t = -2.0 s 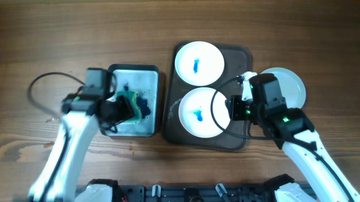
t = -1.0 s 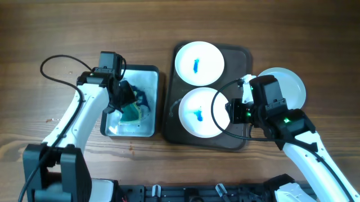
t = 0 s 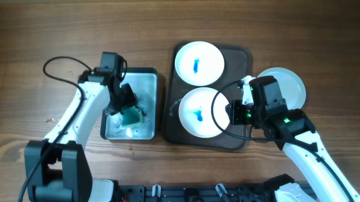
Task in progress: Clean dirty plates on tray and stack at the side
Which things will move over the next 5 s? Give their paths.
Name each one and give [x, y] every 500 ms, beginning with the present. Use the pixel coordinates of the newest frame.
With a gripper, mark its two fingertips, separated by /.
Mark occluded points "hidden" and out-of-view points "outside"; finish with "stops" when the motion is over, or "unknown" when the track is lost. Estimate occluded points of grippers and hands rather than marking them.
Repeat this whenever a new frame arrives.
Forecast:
green and yellow sponge: [130, 114] [130, 114] [128, 97] [151, 86] [192, 100] [203, 110] [193, 110] [202, 106] [209, 111] [196, 107] [194, 103]
white plate with blue blotch: [204, 112] [204, 112] [203, 112] [202, 112] [202, 111] [203, 111] [204, 109] [205, 105] stops
white plate with blue streak: [199, 63] [199, 63] [199, 63] [199, 63] [199, 63] [199, 63] [199, 61] [199, 57] stops
robot's left gripper: [122, 108]/[131, 104] [129, 117]/[129, 117] [123, 90]/[123, 90] [153, 84]/[153, 84] [197, 100]/[198, 100] [213, 112]/[213, 112] [185, 113]/[185, 113] [214, 104]/[214, 104] [218, 112]/[218, 112] [184, 106]/[184, 106] [214, 103]/[214, 103]
robot's right gripper: [226, 108]/[234, 108] [226, 113]/[235, 114] [225, 109]/[235, 111] [225, 112]/[225, 112] [226, 113]/[226, 113] stops

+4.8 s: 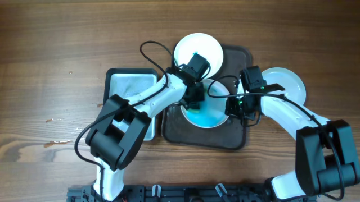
green and yellow sponge: [194, 101] [194, 106] [194, 111] [192, 107] [212, 112] [200, 108] [178, 103] [150, 116] [134, 121] stops
white plate with blue blotch: [206, 103] [204, 105] [203, 107] [204, 105] [206, 104] [205, 105] [205, 106] [206, 110] [203, 106] [173, 96] [145, 88]
robot's left gripper: [196, 99]/[196, 99] [223, 107]/[223, 107] [203, 113]/[203, 113] [186, 106]/[186, 106] [222, 111]/[222, 111] [203, 115]/[203, 115] [174, 93]/[174, 93] [136, 107]/[136, 107] [116, 113]/[130, 105] [83, 113]/[109, 96] [77, 119]/[103, 101]
robot's right gripper: [228, 113]/[228, 113] [228, 113]/[228, 113] [226, 113]/[226, 113] [226, 113]/[226, 113] [229, 112]/[229, 113] [228, 113]/[228, 113] [227, 112]/[228, 112] [227, 110]/[227, 110] [235, 107]/[236, 107] [195, 84]/[195, 84] [169, 78]/[169, 77]

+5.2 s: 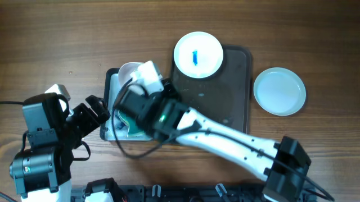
white plate with blue blotch: [139, 86] [141, 83] [143, 81] [144, 80] [144, 80] [143, 80] [149, 77] [195, 62] [267, 68] [277, 96] [279, 91]
robot's right gripper: [163, 79]/[163, 79] [160, 78]/[160, 78] [158, 76]/[158, 76] [158, 76]/[158, 76] [158, 76]/[158, 76] [158, 76]/[158, 76] [167, 71]/[167, 71] [231, 50]/[231, 50] [295, 84]/[296, 84] [294, 101]/[302, 111] [237, 67]/[251, 68]

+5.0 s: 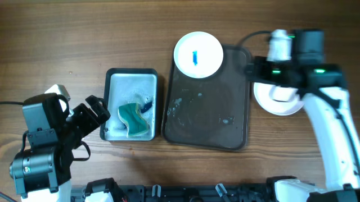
white plate with blue streak: [199, 54] [199, 54] [199, 75] [199, 96] [199, 111] stops
robot's left gripper: [77, 120]/[103, 102] [77, 120]/[103, 102] [77, 120]/[103, 102] [77, 120]/[103, 102] [77, 116]/[104, 98] [100, 125]/[122, 110] [132, 133]/[143, 127] [133, 126]/[138, 123] [120, 110]/[135, 105] [125, 110]/[129, 109] [125, 110]/[134, 107]
robot's right gripper: [241, 68]/[255, 69] [213, 57]/[230, 56] [222, 63]/[222, 63] [232, 94]/[232, 94] [218, 110]/[228, 113] [221, 103]/[232, 103] [222, 106]/[233, 107] stops

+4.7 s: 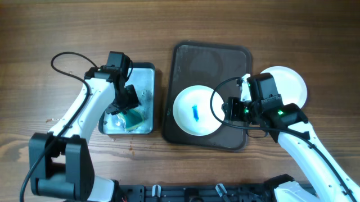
green and yellow sponge: [132, 118] [133, 118] [133, 119] [132, 119] [131, 119] [131, 118] [131, 120] [132, 121] [132, 115] [141, 99] [168, 98]
robot's left gripper: [122, 109]/[133, 106] [130, 111]/[130, 111] [127, 105]/[127, 105] [124, 94]/[124, 94] [123, 112]/[131, 110] [127, 108]/[129, 107] [127, 112]/[127, 112] [126, 116]/[132, 114] [128, 116]/[128, 116] [139, 92]/[140, 92] [185, 92]/[185, 92]
robot's right gripper: [223, 107]/[233, 108] [223, 106]/[236, 107] [221, 104]/[239, 104] [219, 106]/[235, 108] [218, 107]/[234, 109] [218, 107]/[234, 109] [217, 108]/[234, 110] [217, 108]/[234, 110] [217, 108]/[234, 109] [220, 108]/[226, 108] [222, 108]/[222, 108]

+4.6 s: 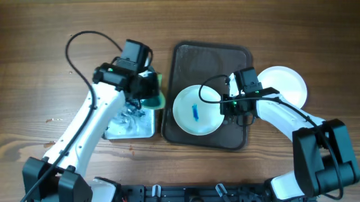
green and yellow sponge: [152, 94] [173, 100] [194, 106] [193, 112] [199, 114] [204, 111] [187, 105] [166, 108] [141, 120] [132, 123] [131, 122]
white plate with blue streak: [199, 110] [198, 111] [198, 111] [197, 111] [198, 109] [199, 108] [198, 109] [198, 110] [200, 111] [182, 102] [154, 89]
robot's left gripper: [150, 90]/[150, 90] [193, 100]/[193, 100] [211, 105]/[211, 105] [183, 112]/[183, 112] [203, 100]/[203, 100] [207, 114]/[207, 114] [178, 107]/[178, 107] [146, 95]/[147, 95] [124, 119]/[140, 113] [93, 110]/[118, 93] [84, 112]/[109, 94]
robot's right gripper: [222, 108]/[222, 108] [222, 108]/[222, 108] [222, 108]/[222, 108] [221, 109]/[221, 109] [222, 110]/[222, 110] [221, 110]/[222, 110] [221, 110]/[221, 110] [221, 110]/[221, 110] [221, 110]/[222, 110] [224, 104]/[225, 104] [179, 85]/[179, 85]

